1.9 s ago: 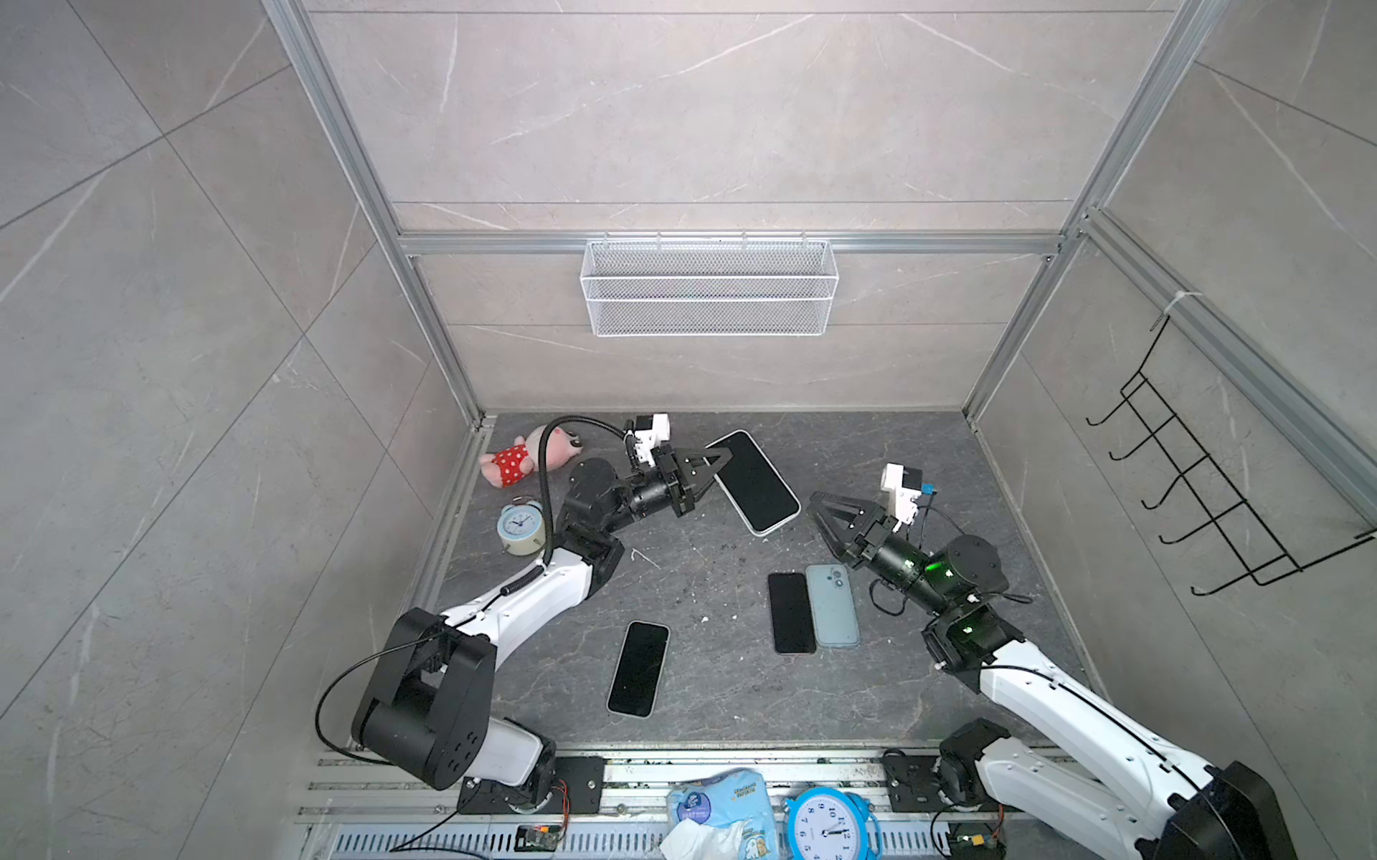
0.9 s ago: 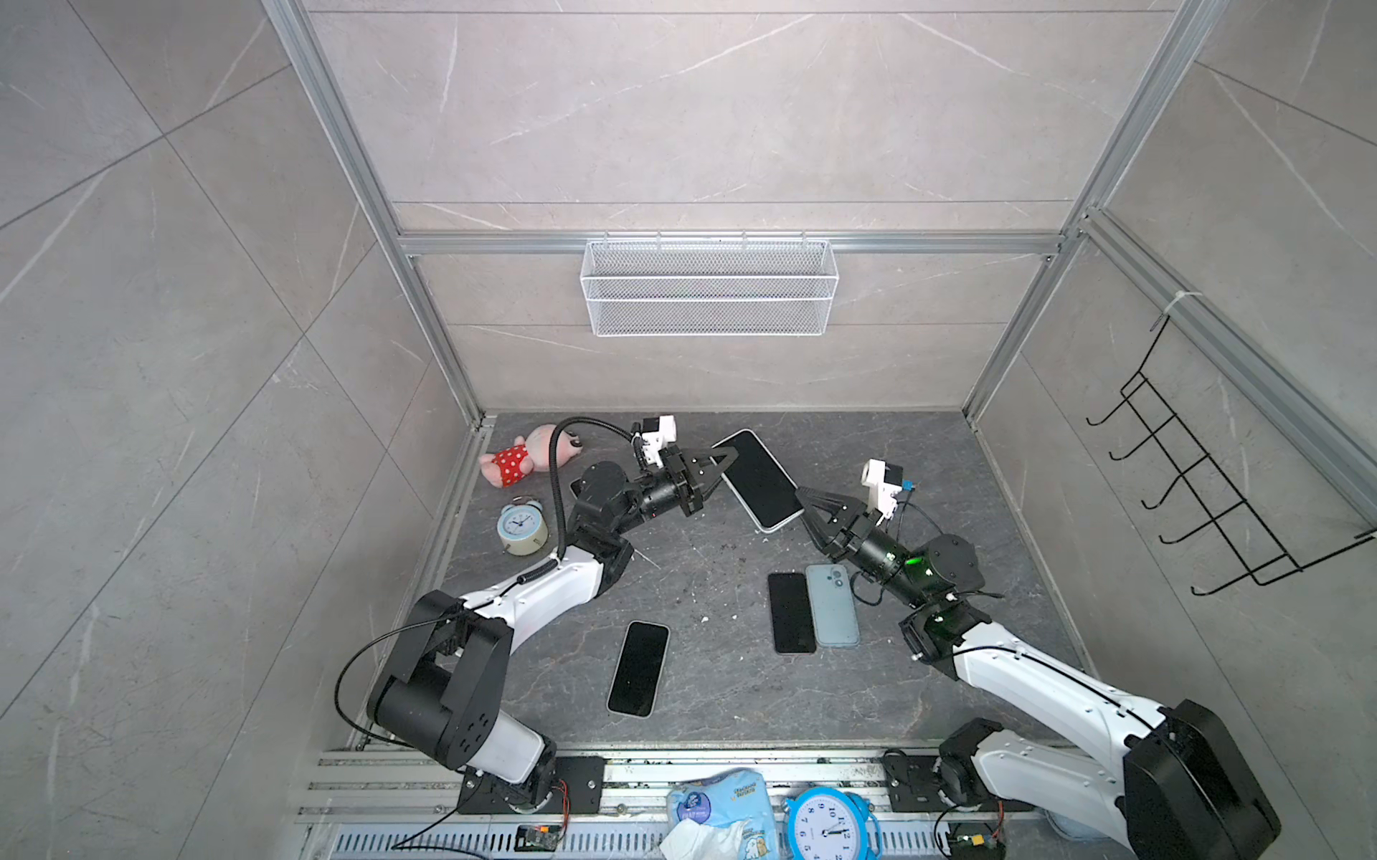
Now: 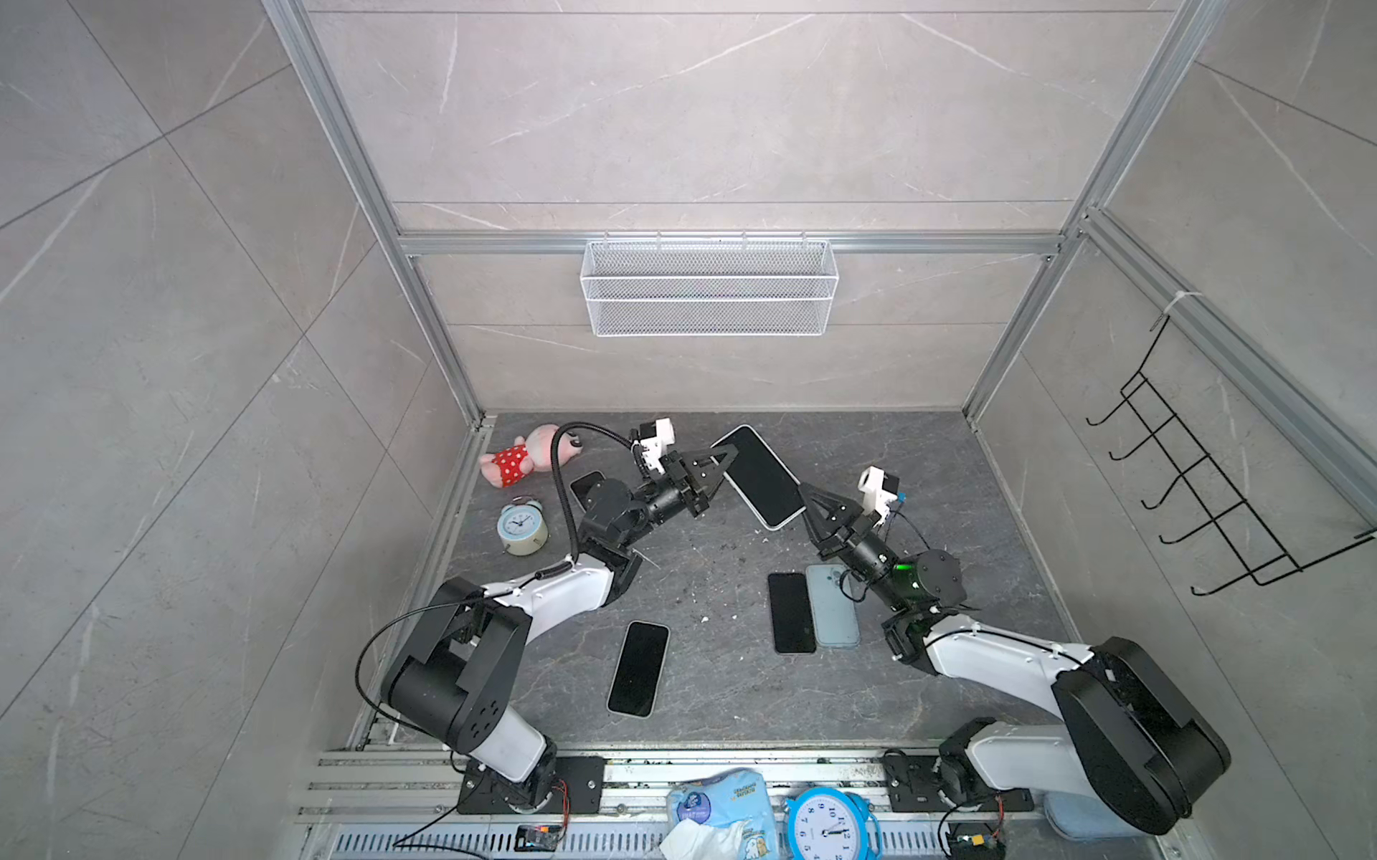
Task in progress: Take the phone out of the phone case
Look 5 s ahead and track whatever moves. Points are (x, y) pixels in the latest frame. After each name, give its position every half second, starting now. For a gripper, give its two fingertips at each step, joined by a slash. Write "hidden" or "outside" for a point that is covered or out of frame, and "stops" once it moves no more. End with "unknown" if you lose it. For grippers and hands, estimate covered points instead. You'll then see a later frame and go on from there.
black smartphone: (762, 477) (762, 460) (777, 445) (794, 419) (796, 421) (796, 426) (797, 426) (798, 427) (798, 427) (798, 424) (804, 452)
light blue phone case: (762, 477) (762, 462) (777, 447) (794, 421) (796, 424) (796, 428) (797, 429) (798, 429) (798, 430) (798, 428) (804, 456)
robot's left gripper: (738, 453)/(737, 450) (739, 442)/(738, 439) (748, 426)/(747, 423) (761, 398)/(759, 395) (763, 401)/(761, 398) (764, 405)/(762, 402) (766, 407)/(764, 404) (770, 410)/(768, 407) (771, 411)/(769, 408) (771, 408)/(769, 405) (787, 431)/(787, 427)
robot's right gripper: (800, 486)/(797, 489) (809, 464)/(805, 466) (823, 442)/(816, 446) (847, 429)/(837, 436) (872, 419)/(846, 432) (865, 439)/(848, 446) (843, 456)/(833, 464) (839, 458)/(830, 467) (835, 461)/(829, 467) (829, 460)/(826, 467) (823, 464)/(821, 469)

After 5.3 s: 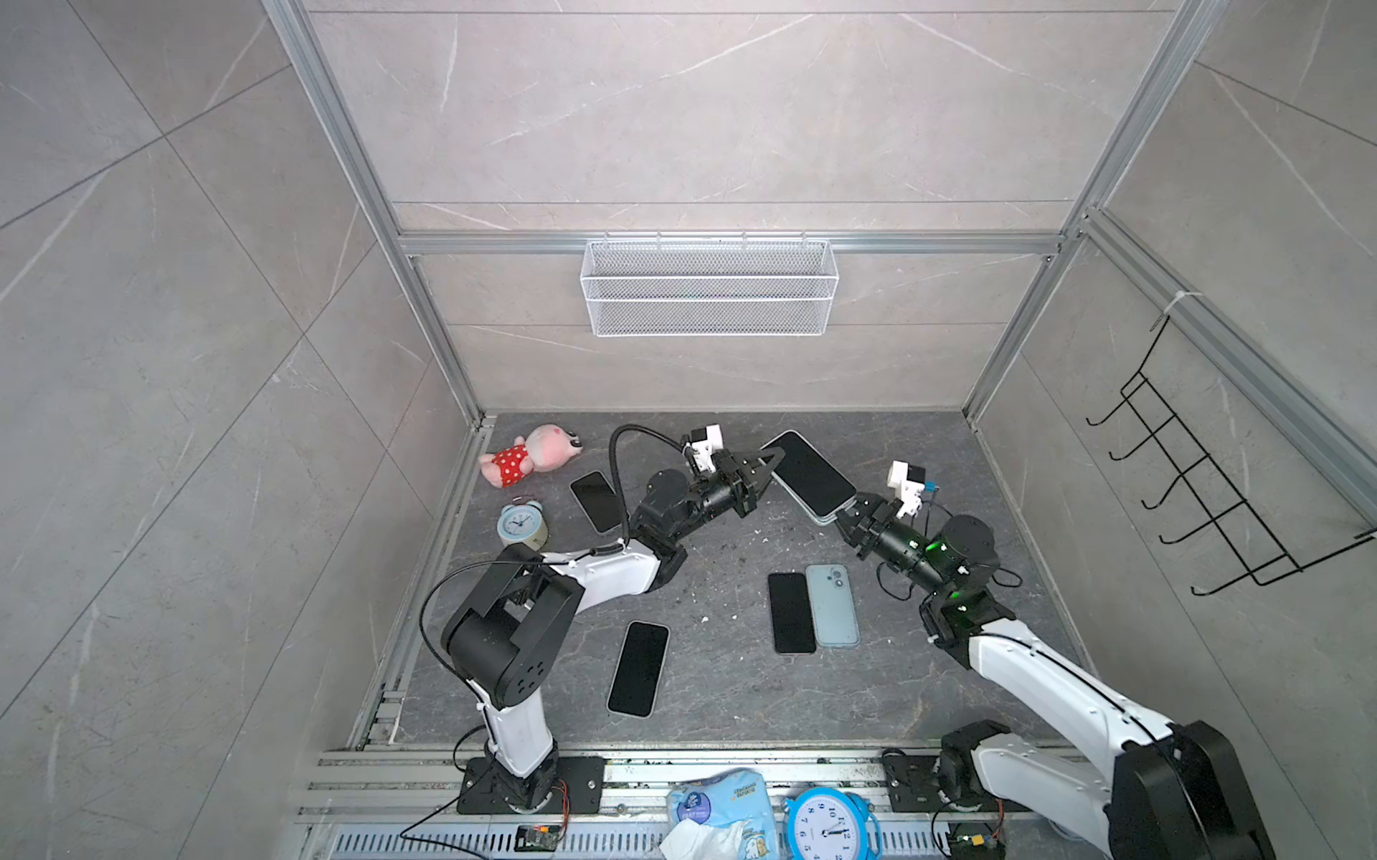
black smartphone: (809, 473) (814, 504) (818, 534) (828, 557) hidden hidden hidden hidden hidden hidden hidden
light blue phone case: (809, 477) (815, 509) (822, 540) (830, 563) hidden hidden hidden hidden hidden hidden hidden
robot's left gripper: (781, 453)/(781, 449) (769, 484)/(773, 462) (761, 477)/(802, 486) (826, 573)/(852, 628) (829, 561)/(854, 609) (829, 555)/(850, 595) (829, 550)/(850, 587) (831, 553)/(851, 589) (834, 554)/(852, 587) (835, 554)/(848, 576) (833, 563)/(836, 568)
robot's right gripper: (823, 489)/(822, 492) (832, 528)/(832, 531) (838, 550)/(838, 554) (839, 561)/(840, 565) stops

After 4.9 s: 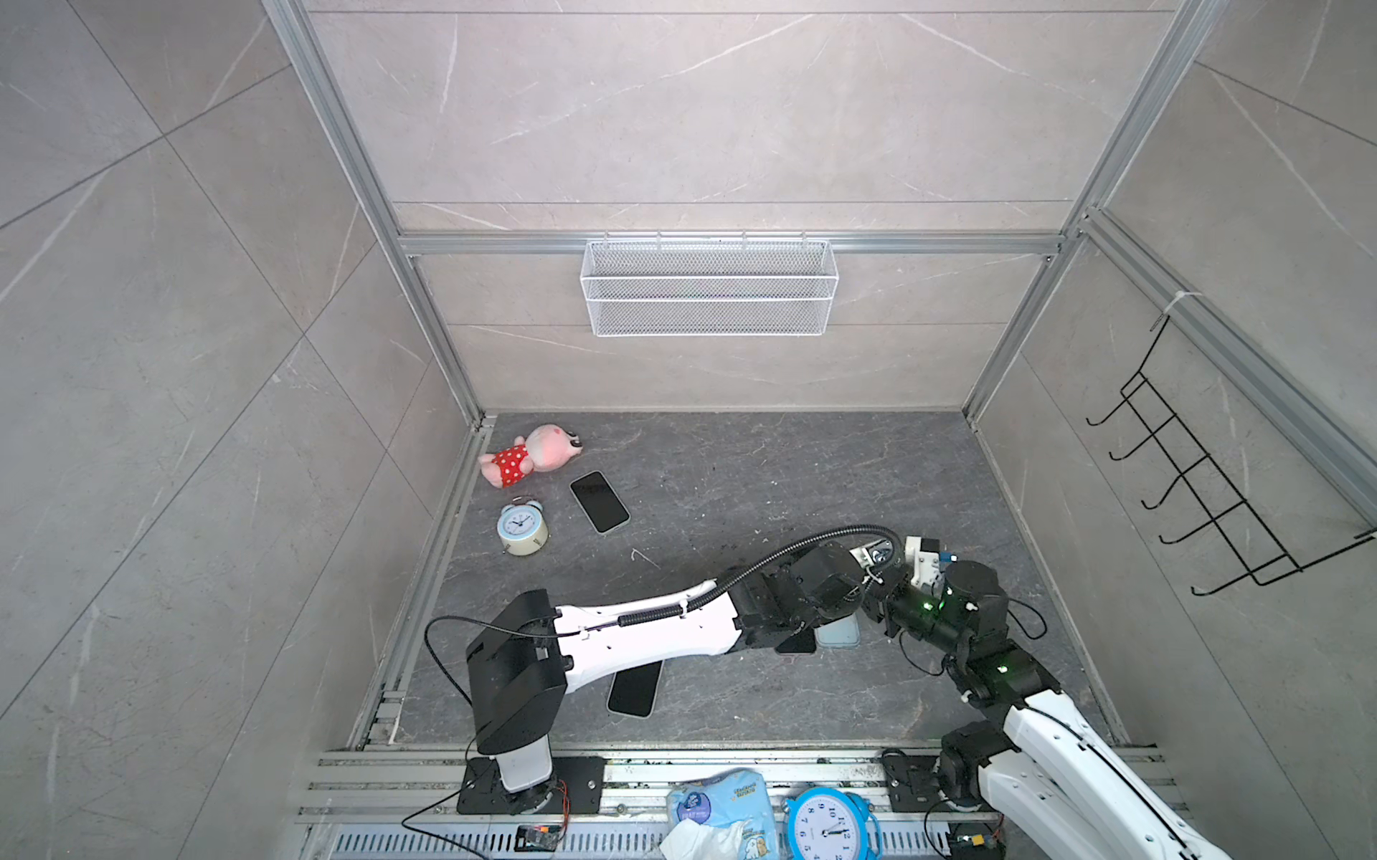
black smartphone: hidden (788, 553) (777, 549) (784, 537) (785, 528) stops
light blue phone case: hidden (833, 563) (836, 546) (828, 528) stops
robot's left gripper: (837, 564)/(840, 569) (789, 545)/(791, 550) (772, 533)/(773, 538) (789, 529)/(789, 533) (788, 519)/(788, 548) (785, 516)/(792, 567) (721, 452)/(774, 488) (622, 547)/(683, 556) (597, 601)/(659, 602) (602, 663)/(661, 673) (610, 670)/(667, 676)
robot's right gripper: (840, 568)/(841, 572) (823, 566)/(824, 570) (847, 555)/(848, 559) (835, 536)/(837, 551) (836, 520)/(842, 553) (841, 522)/(856, 560) (844, 504)/(869, 526) (818, 524)/(846, 542) (826, 515)/(863, 534) (795, 514)/(842, 517) (761, 550)/(810, 541)

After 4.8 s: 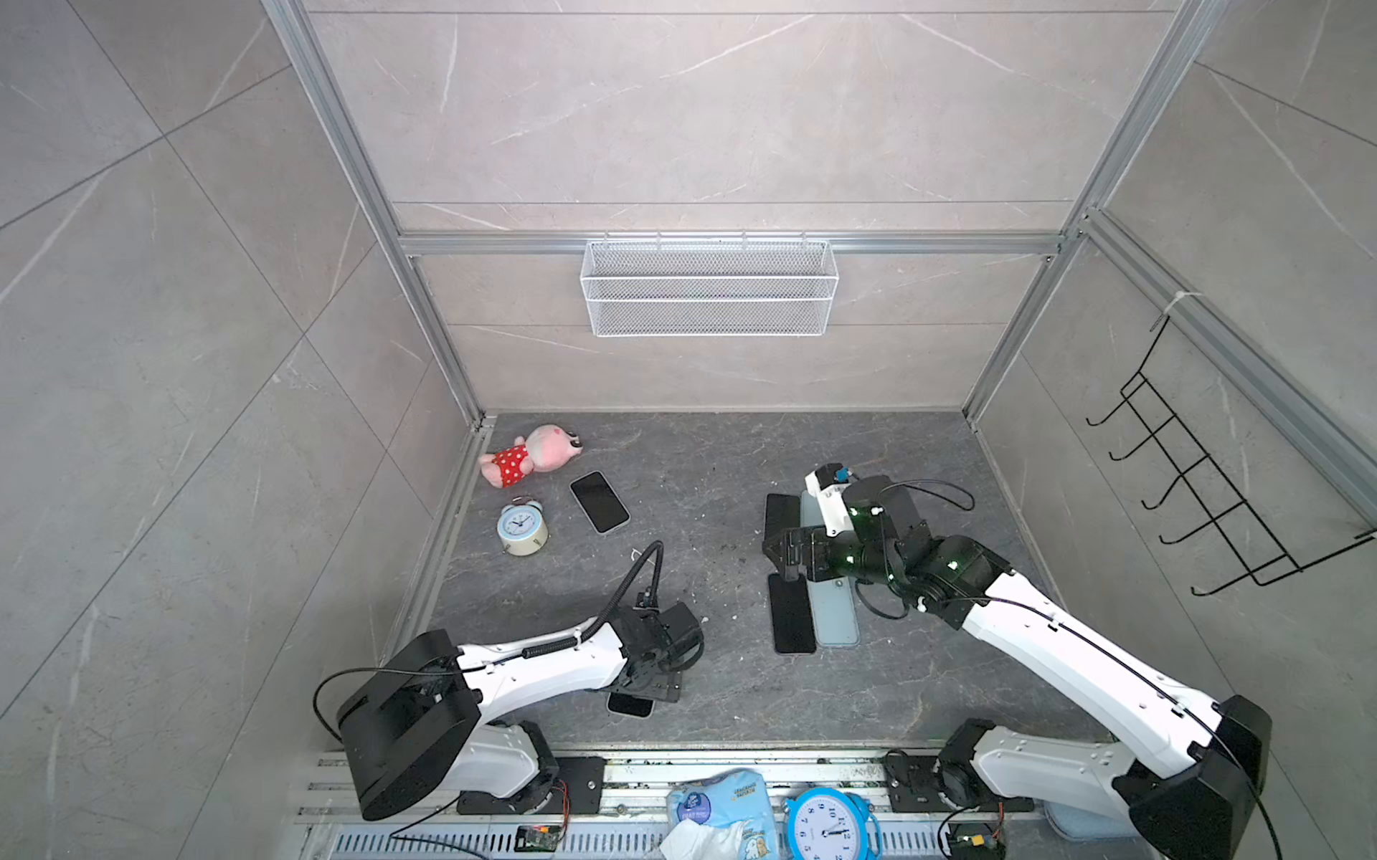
black smartphone with pale case: (637, 669) (640, 669) (638, 666) (650, 649) (661, 641) (666, 635) (671, 624) (710, 573) (757, 508) (770, 488) (774, 485)
robot's left gripper: (605, 675)/(662, 683) (622, 662)/(670, 665) (624, 658)/(667, 659) (632, 644)/(671, 634) (642, 637)/(679, 624) (649, 635)/(684, 621) (655, 626)/(686, 610) (650, 600)/(692, 588) (698, 535)/(735, 544) (739, 496)/(757, 502) (760, 470)/(764, 471)
robot's right gripper: (765, 546)/(813, 539) (757, 553)/(806, 543) (747, 586)/(793, 574) (706, 655)/(743, 629) (680, 693)/(711, 663) (674, 678)/(700, 657) (678, 659)/(689, 651) (712, 616)/(717, 614) (772, 528)/(776, 527) (781, 520)/(783, 520) (787, 515)/(789, 515)

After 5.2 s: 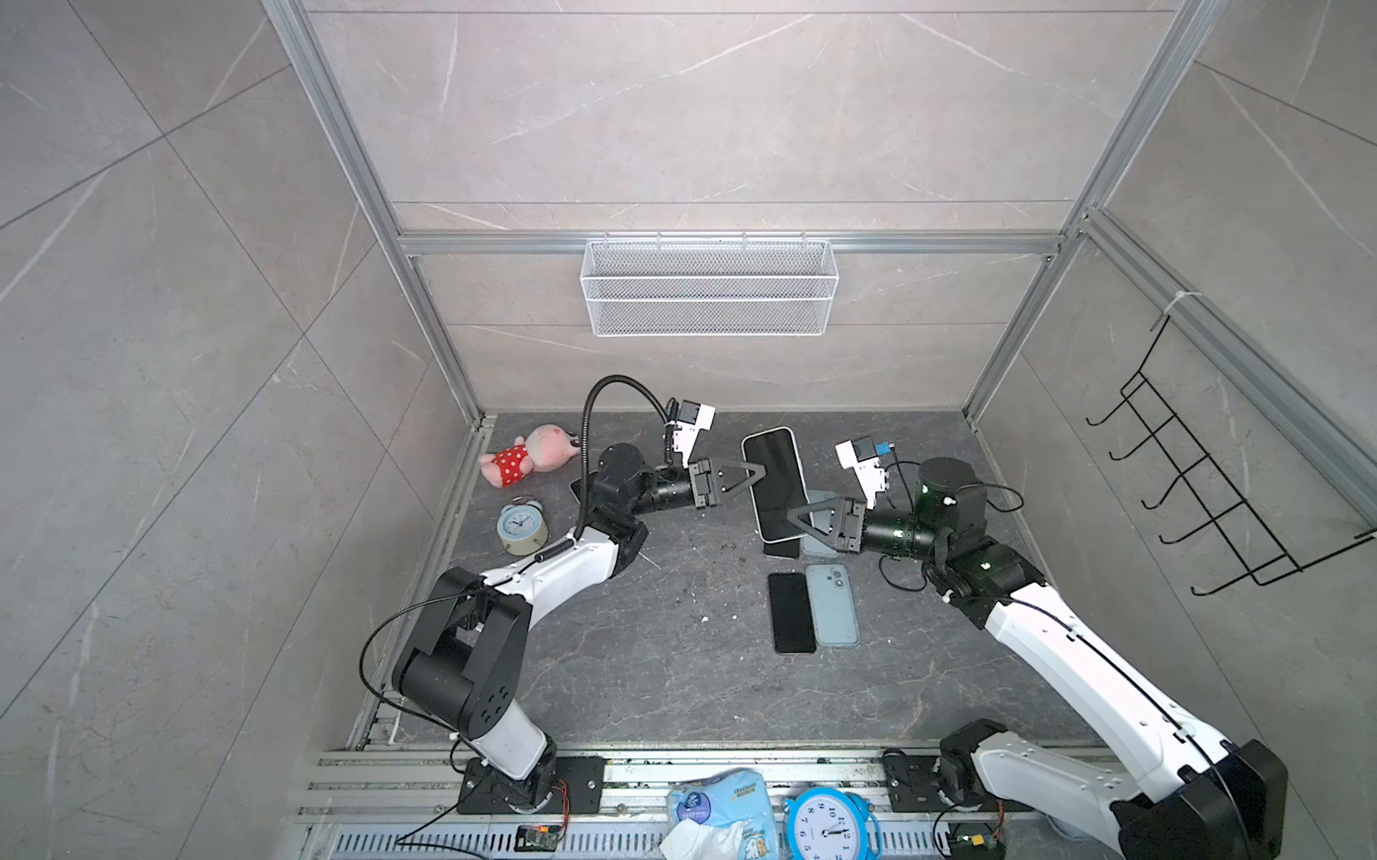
black smartphone with pale case: (777, 484) (771, 476) (757, 459) (758, 448) (768, 454) (770, 454) (770, 453) (773, 455) (787, 464) stops
robot's left gripper: (763, 471)/(765, 472) (761, 470)/(761, 470) (734, 443)/(736, 443) (740, 445)/(742, 443) (746, 454)/(748, 451) (750, 457)/(751, 454) (753, 455)/(754, 452) (759, 457)/(760, 454) stops

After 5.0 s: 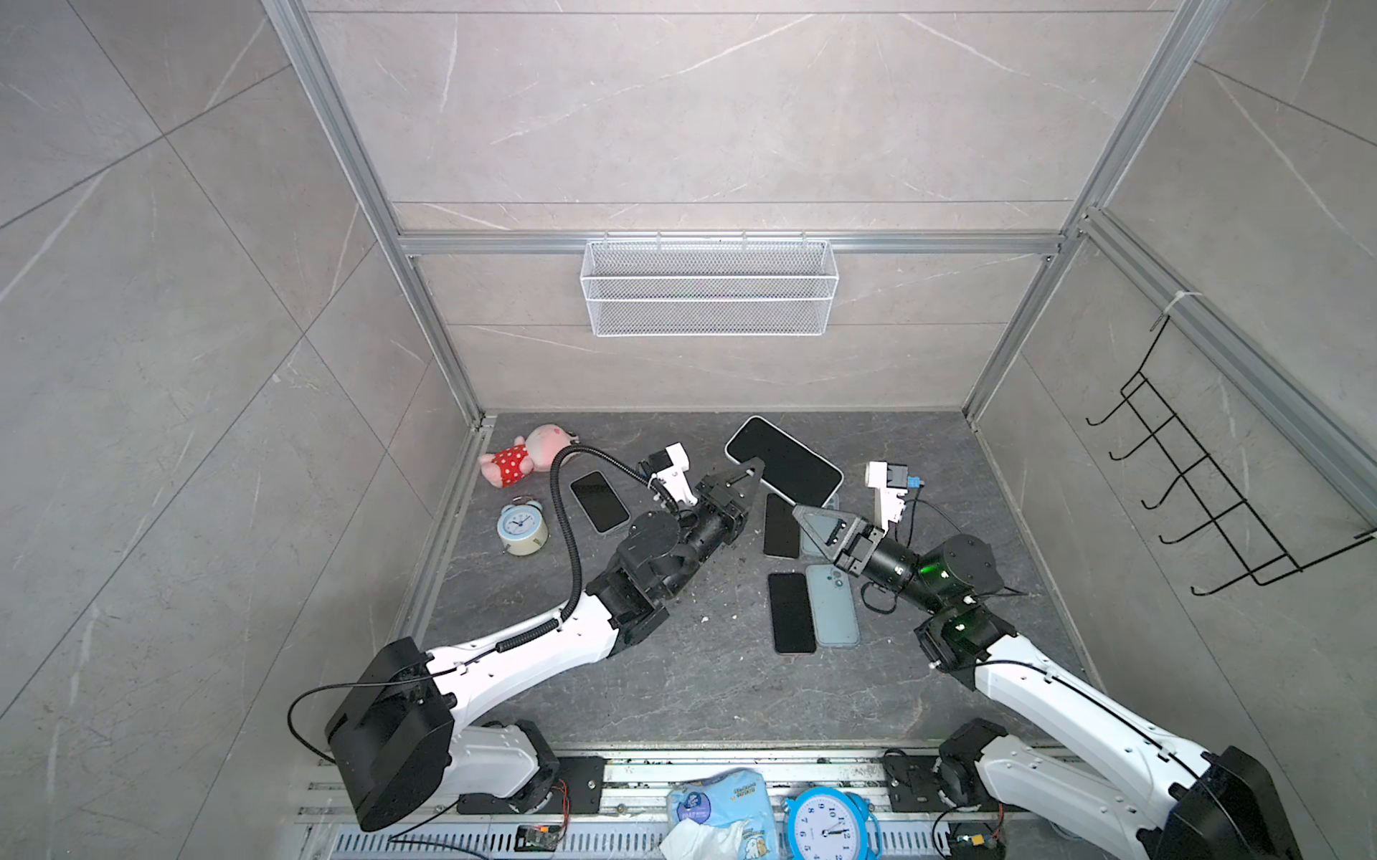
robot's right gripper: (794, 509)/(793, 509) (785, 525)/(787, 523) (788, 528)/(791, 524) (791, 546)/(804, 538) (801, 524)/(804, 519) (799, 513)/(798, 510) (798, 507)/(796, 506) (798, 505)/(795, 504) (796, 505)/(793, 505) (795, 499)/(790, 500) (798, 485)/(793, 492)

